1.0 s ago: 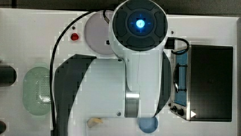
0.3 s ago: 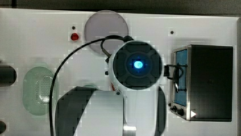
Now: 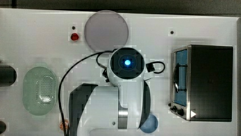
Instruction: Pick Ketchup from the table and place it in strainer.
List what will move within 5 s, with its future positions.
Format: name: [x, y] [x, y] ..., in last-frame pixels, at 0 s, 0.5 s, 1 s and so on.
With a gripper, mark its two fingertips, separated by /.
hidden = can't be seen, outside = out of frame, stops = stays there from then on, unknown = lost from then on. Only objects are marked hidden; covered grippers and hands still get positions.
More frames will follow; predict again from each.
red ketchup bottle: hidden hidden [115, 80] [116, 78] [116, 77] [114, 77] [108, 68] [82, 75] [51, 86] [42, 86] hidden
gripper: [131, 88]/[112, 78] [126, 82]/[108, 82] [124, 84]/[107, 85] [126, 86]/[110, 87] [123, 83]/[113, 84] [124, 87]/[112, 88] [122, 79]/[107, 81] [88, 85]/[73, 88] [55, 95]/[41, 97] [45, 95]/[31, 95] [52, 100]/[34, 99]

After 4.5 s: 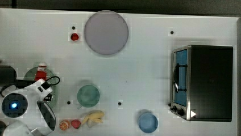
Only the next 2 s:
gripper: [45, 95]/[31, 95] [52, 101]/[34, 99] [49, 83]/[28, 80] [90, 63]/[70, 51] [165, 73]/[149, 53]

